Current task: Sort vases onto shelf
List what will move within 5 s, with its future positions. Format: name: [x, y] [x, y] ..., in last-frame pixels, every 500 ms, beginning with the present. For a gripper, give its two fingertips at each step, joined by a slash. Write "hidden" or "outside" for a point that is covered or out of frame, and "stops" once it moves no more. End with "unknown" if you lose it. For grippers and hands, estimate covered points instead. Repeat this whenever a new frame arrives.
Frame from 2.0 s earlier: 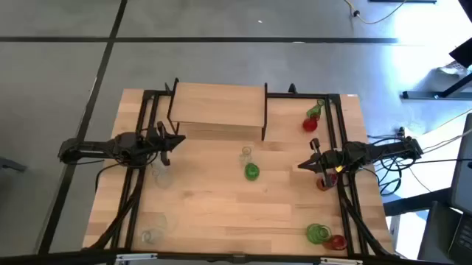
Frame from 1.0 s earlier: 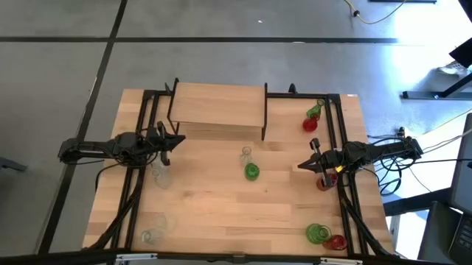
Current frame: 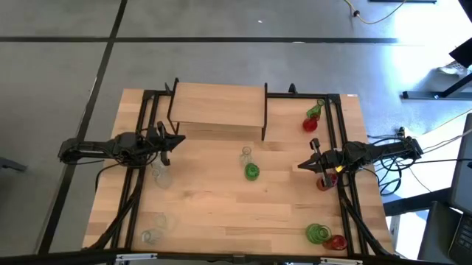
robot's left gripper: [185, 137]/[185, 137] [185, 137]/[185, 137] [185, 137]/[185, 137] [185, 137]/[185, 137] [181, 131]/[181, 131] [176, 131]/[176, 131] stops
robot's right gripper: [298, 167]/[298, 167] [298, 167]/[298, 167] [298, 167]/[298, 167] [298, 167]/[298, 167] [301, 146]/[301, 146] [294, 142]/[294, 142] [279, 142]/[279, 142] [291, 146]/[291, 146] [325, 161]/[325, 161] [331, 162]/[335, 159] [332, 167]/[338, 163]

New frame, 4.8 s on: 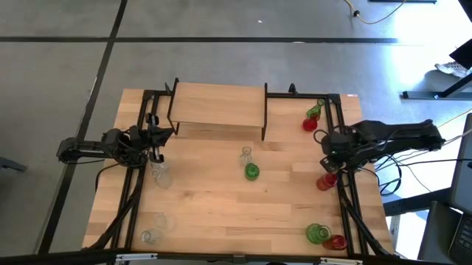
robot's right gripper: [331, 166]/[338, 161] [332, 165]/[336, 162] [332, 164]/[332, 164] [316, 168]/[316, 167] [310, 168]/[312, 164] [289, 154]/[292, 148] [263, 159]/[264, 153] [252, 162]/[253, 155] [253, 158]/[254, 153] [253, 158]/[254, 151] [248, 161]/[251, 145]

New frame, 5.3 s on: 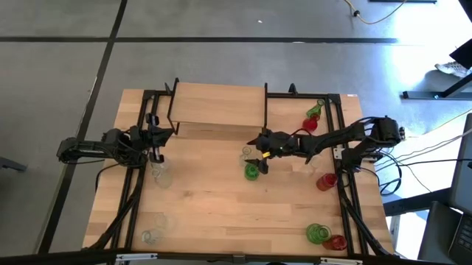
clear glass vase: [246, 157] [246, 157] [246, 157] [246, 157] [243, 154] [248, 140] [254, 112] [259, 89] [256, 88] stops
robot's right gripper: [245, 160]/[247, 145] [243, 160]/[245, 146] [241, 157]/[242, 148] [242, 154]/[242, 150] [237, 152]/[237, 148] [244, 136]/[245, 132] [250, 103]/[252, 99] [256, 84]/[258, 81] [253, 83]/[255, 80] stops

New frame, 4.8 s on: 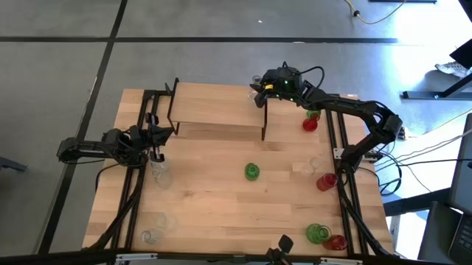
robot's right gripper: [252, 84]/[254, 81] [252, 85]/[255, 82] [252, 88]/[257, 82] [262, 83]/[268, 75] [280, 111]/[284, 102] [295, 151]/[297, 140] [310, 167]/[314, 156] [317, 165]/[322, 155] [311, 172]/[315, 163] [310, 174]/[313, 165] [311, 171]/[313, 167]

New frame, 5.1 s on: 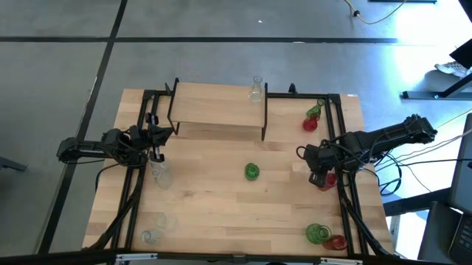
clear glass bottle vase: [309, 166] [305, 165] [296, 162] [281, 153] [257, 127] [258, 104] stops
robot's right gripper: [312, 170]/[313, 167] [306, 167]/[306, 167] [294, 162]/[294, 162] [281, 152]/[281, 152] [265, 120]/[265, 120] [265, 101]/[265, 101] [267, 102]/[267, 102] [268, 101]/[268, 101] [267, 101]/[267, 101] [267, 101]/[267, 101] [264, 102]/[265, 97]

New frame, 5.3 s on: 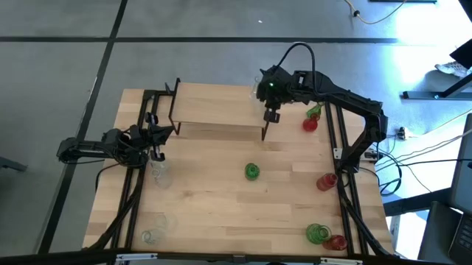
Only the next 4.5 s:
robot's left gripper: [174, 127]/[174, 127] [174, 127]/[174, 127] [174, 127]/[174, 127] [174, 127]/[174, 127] [173, 127]/[173, 127] [174, 129]/[174, 129] [189, 131]/[189, 131] [193, 122]/[193, 122] [190, 109]/[192, 113] [196, 121]/[199, 127]
robot's right gripper: [264, 100]/[265, 95] [262, 99]/[263, 93] [260, 99]/[262, 89] [256, 94]/[259, 85] [260, 132]/[260, 121] [269, 166]/[267, 155] [257, 170]/[254, 159] stops

